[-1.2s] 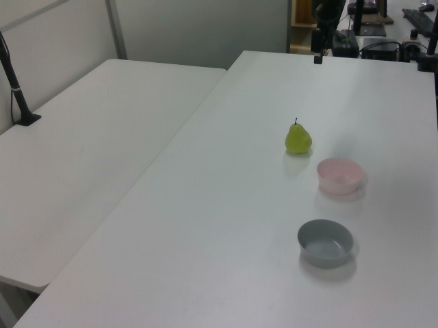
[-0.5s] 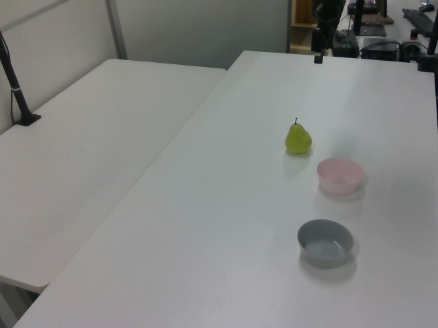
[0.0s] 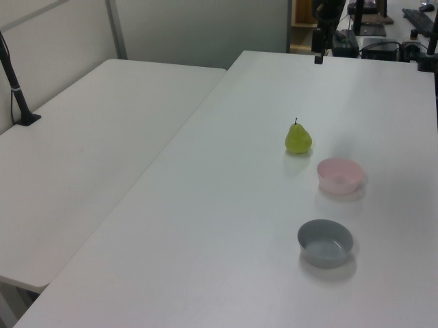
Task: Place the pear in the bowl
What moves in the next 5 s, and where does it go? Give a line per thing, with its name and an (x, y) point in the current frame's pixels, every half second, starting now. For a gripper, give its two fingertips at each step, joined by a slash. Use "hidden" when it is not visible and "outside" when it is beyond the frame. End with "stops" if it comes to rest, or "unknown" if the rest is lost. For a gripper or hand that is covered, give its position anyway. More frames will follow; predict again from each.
green pear: (298, 139) (298, 139) (298, 139) (298, 139) (298, 139) (293, 137) (292, 117) (299, 88) (311, 102) (324, 121) (332, 143)
gripper: (328, 49)/(319, 63) (322, 68)/(315, 82) (303, 108)/(299, 125) (299, 122)/(296, 139) (302, 132)/(300, 149) (302, 135)/(301, 148) (299, 115)/(297, 127) (309, 86)/(308, 97) (318, 100)/(322, 113) (331, 117)/(338, 130) (342, 140)/(350, 154)

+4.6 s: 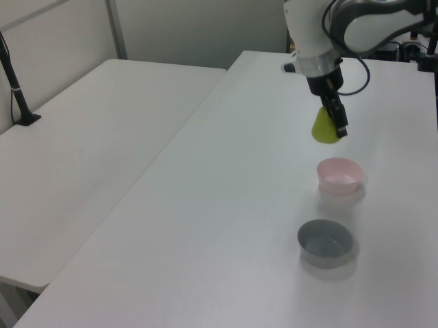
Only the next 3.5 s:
green pear: (327, 126) (333, 148) (337, 160) (336, 166) stops
gripper: (335, 122)/(342, 135) (342, 145)/(350, 158) (343, 155)/(351, 169) (343, 154)/(352, 170) (340, 150)/(351, 170) (334, 129)/(343, 147) (329, 68)/(328, 83) (337, 51)/(331, 64)

